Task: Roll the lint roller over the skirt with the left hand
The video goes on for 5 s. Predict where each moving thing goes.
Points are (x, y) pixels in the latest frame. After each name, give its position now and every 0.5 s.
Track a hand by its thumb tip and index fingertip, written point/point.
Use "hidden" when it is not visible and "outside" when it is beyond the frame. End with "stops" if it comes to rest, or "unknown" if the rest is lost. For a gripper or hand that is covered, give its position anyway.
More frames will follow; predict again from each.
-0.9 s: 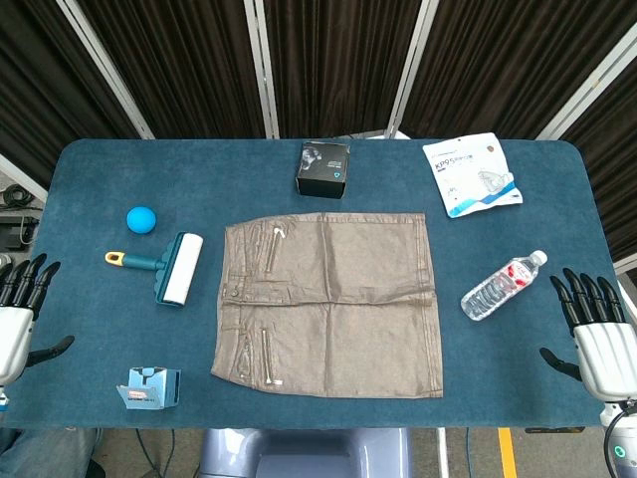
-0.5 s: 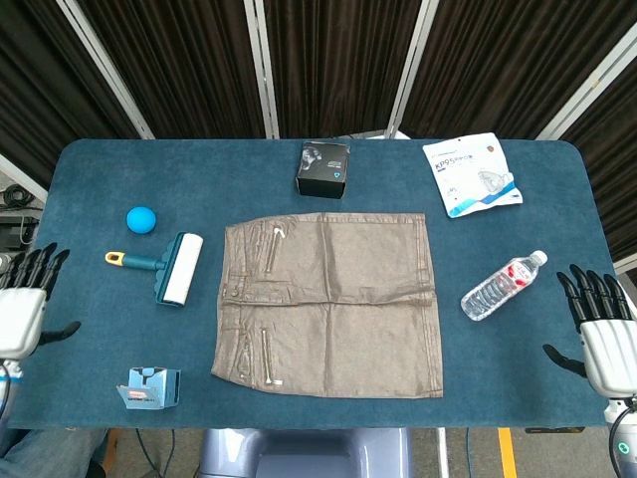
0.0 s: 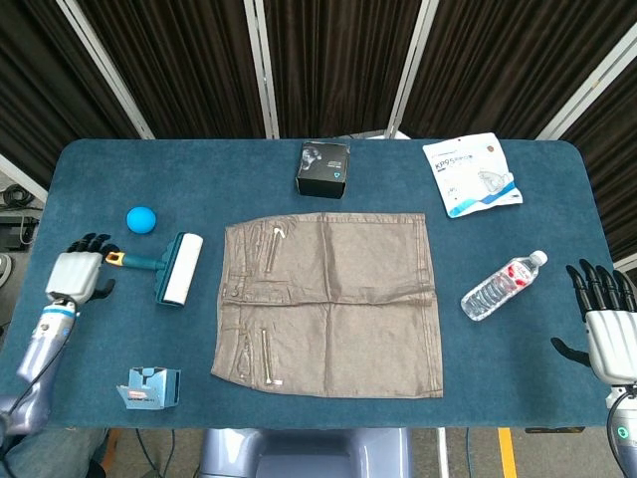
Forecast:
teal lint roller: (163, 267) (163, 267) (164, 267) (166, 264) (181, 252) (213, 248) (244, 257) (284, 272) (317, 285) (299, 278) (245, 256)
left robot hand: (113, 281)/(117, 248) (141, 274)/(147, 246) (147, 276)/(152, 251) (150, 275)/(154, 252) (163, 260)/(168, 239) (199, 250)/(208, 229) (235, 259)/(245, 239) (279, 276)/(290, 256) (314, 290)/(327, 271) (297, 285)/(309, 266) (244, 262)/(254, 243)
right robot hand: (552, 340)/(568, 266) (555, 339)/(571, 265) (557, 338)/(574, 264) (559, 337)/(576, 264) (563, 335)/(584, 260) (572, 330)/(600, 256) (580, 327)/(616, 256) (590, 325)/(630, 256) (599, 324)/(635, 256) (600, 325)/(635, 257) (591, 326)/(633, 257)

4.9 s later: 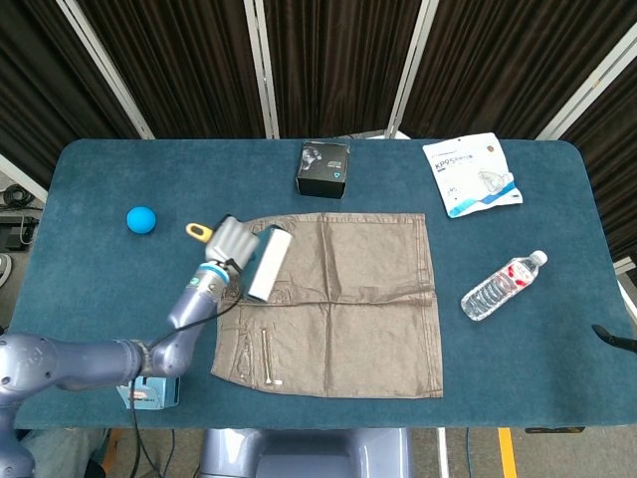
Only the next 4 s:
teal lint roller: (249, 256) (228, 257) (280, 274) (313, 289) (273, 275) (227, 269) (190, 267) (177, 269) (177, 270)
left robot hand: (248, 262)/(258, 243) (227, 261)/(237, 242) (278, 282)/(289, 262) (312, 297)/(323, 278) (274, 284)/(286, 265) (227, 277)/(238, 258) (188, 273)/(197, 254) (162, 274)/(172, 234) (147, 277)/(162, 206)
right robot hand: (593, 326)/(635, 257) (584, 326)/(623, 256) (591, 325)/(634, 256) (599, 324)/(635, 256) (596, 325)/(635, 256) (592, 326)/(633, 255) (588, 328)/(627, 255) (583, 330)/(621, 258) (580, 331)/(617, 259)

